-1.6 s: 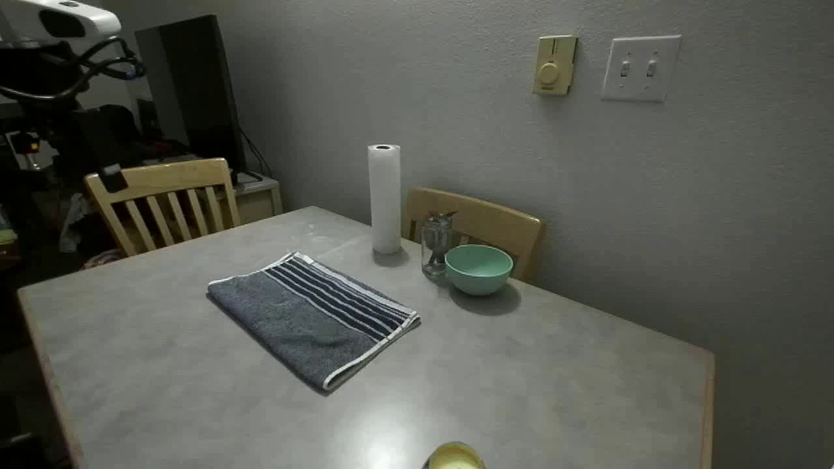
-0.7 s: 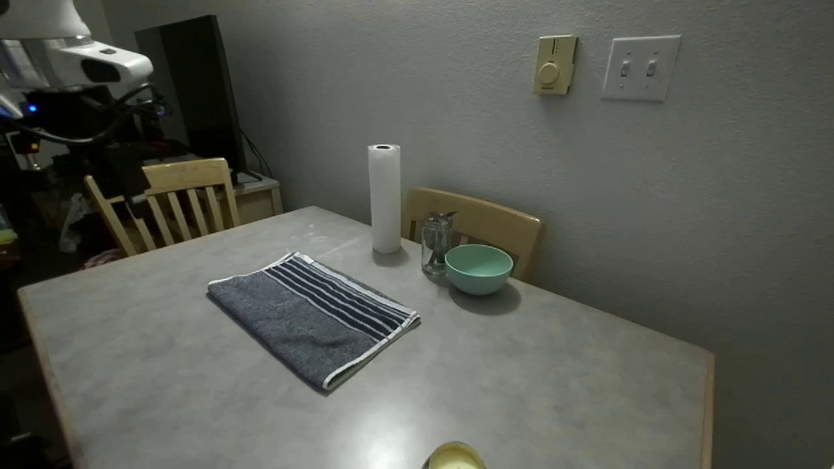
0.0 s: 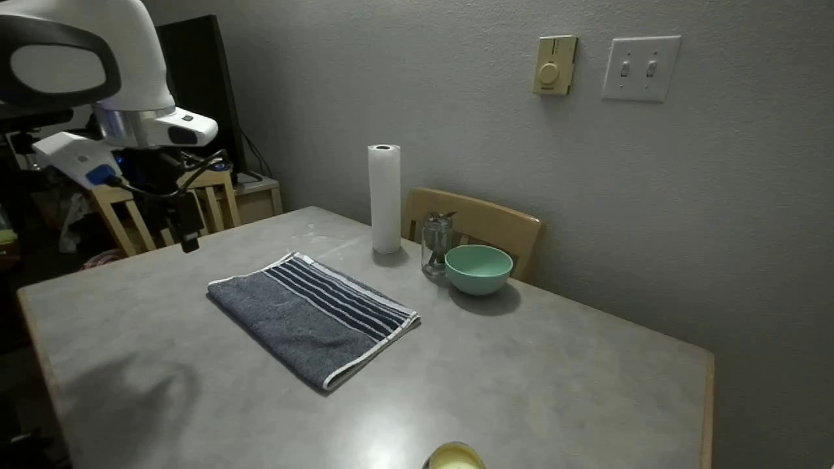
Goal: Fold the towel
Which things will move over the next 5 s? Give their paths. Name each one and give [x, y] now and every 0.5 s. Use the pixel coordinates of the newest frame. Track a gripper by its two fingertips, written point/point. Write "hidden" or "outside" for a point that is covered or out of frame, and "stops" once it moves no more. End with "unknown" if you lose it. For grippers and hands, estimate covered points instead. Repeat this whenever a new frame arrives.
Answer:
gripper: [193, 246]/[163, 228] [211, 250]/[185, 232] [249, 258]/[229, 239] [254, 256]/[234, 238] [273, 259]/[252, 244] [274, 262]/[254, 248] [258, 263]/[236, 256] [266, 262]/[243, 260] [272, 270]/[249, 267] stops

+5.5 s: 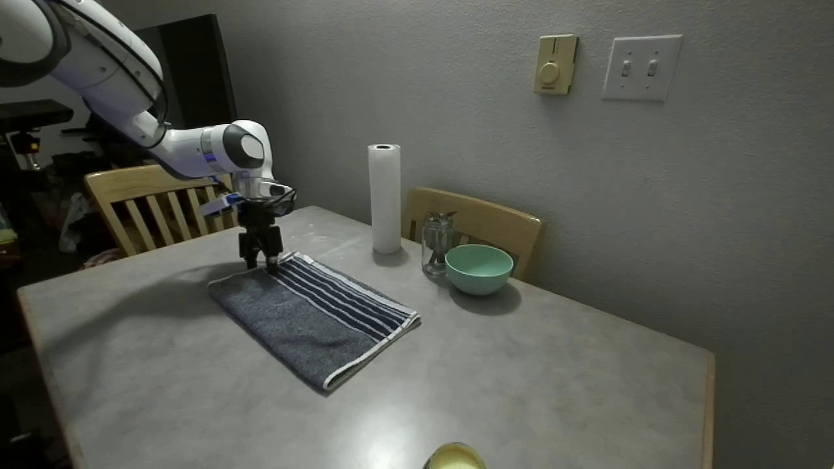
blue striped towel: [313, 318] [313, 318] [313, 318] [314, 315] [310, 302] [298, 282] [292, 279] [294, 282] [298, 287] [301, 290] [304, 293]
gripper: [273, 272]/[254, 274] [273, 271]/[254, 275] [266, 272]/[255, 275] [263, 274]/[261, 274] [271, 261]/[269, 261] [257, 242]/[255, 241] [252, 234]/[250, 233] [261, 238]/[259, 237] [283, 249]/[281, 248] [290, 257]/[288, 257] [294, 259]/[292, 258]

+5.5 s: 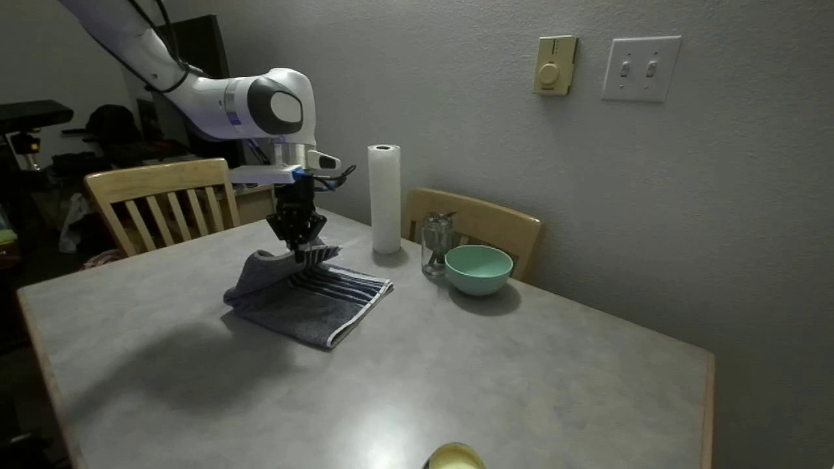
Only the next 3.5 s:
gripper: [300, 260]/[298, 259] [300, 245]/[298, 245] [303, 232]/[301, 232] [316, 246]/[313, 246] [343, 259]/[340, 259] [349, 278]/[325, 275] [327, 276]/[289, 270] [314, 240]/[277, 238]

